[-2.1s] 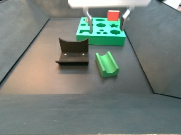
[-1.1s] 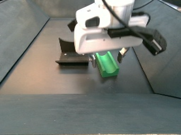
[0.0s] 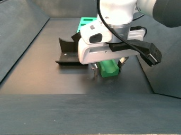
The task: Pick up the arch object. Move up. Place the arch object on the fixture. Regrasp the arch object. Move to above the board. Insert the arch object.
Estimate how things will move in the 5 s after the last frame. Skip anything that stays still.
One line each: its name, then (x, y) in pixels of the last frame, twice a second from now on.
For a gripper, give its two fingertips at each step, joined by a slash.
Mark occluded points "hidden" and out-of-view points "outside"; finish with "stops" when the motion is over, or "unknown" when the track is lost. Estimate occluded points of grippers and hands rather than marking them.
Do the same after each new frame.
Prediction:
green arch block: (107, 65) (108, 64) (108, 63) (108, 59) (109, 49) (111, 37) (114, 23) (105, 7) hidden hidden hidden
gripper: (97, 74)/(117, 69) (104, 72)/(113, 70) (104, 71)/(113, 69) (103, 68)/(112, 66) (104, 58)/(114, 57) (105, 46)/(116, 45) (107, 32)/(119, 31) (96, 12)/(108, 12) outside outside (71, 4)/(82, 4)

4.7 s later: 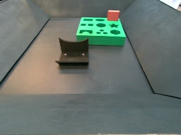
green arch block: hidden hidden (71, 10) (72, 21) (73, 37) (73, 47) stops
gripper: outside (68, 11)/(80, 11) (66, 17)/(78, 17) (68, 28)/(79, 27) (69, 44)/(79, 44) (68, 55)/(77, 55) (62, 52)/(82, 52) (59, 39)/(81, 39) (57, 25)/(81, 25) (59, 3)/(83, 2) (59, 5)/(83, 3)

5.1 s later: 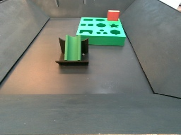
green arch block: (73, 48) (73, 48) (73, 48) (73, 48) (73, 48) (73, 48) (73, 48) (73, 47) (75, 38) (76, 22) hidden
gripper: (59, 5)/(83, 3) (59, 6)/(83, 4) (59, 5)/(84, 4) (59, 4)/(85, 3) (59, 4)/(85, 2) (62, 22)/(85, 21) (63, 37)/(85, 36) (68, 46)/(81, 45) (71, 36)/(80, 36) (73, 20)/(83, 20) (74, 3)/(85, 3)

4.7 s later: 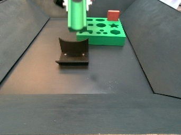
green arch block: (77, 15) hidden hidden hidden hidden hidden hidden (84, 7) (84, 18) (86, 21) (86, 24)
gripper: (73, 14)/(84, 14) outside outside outside outside outside outside (78, 3)/(87, 3) (79, 16)/(88, 16) (81, 16)/(89, 16) (82, 18)/(90, 18)

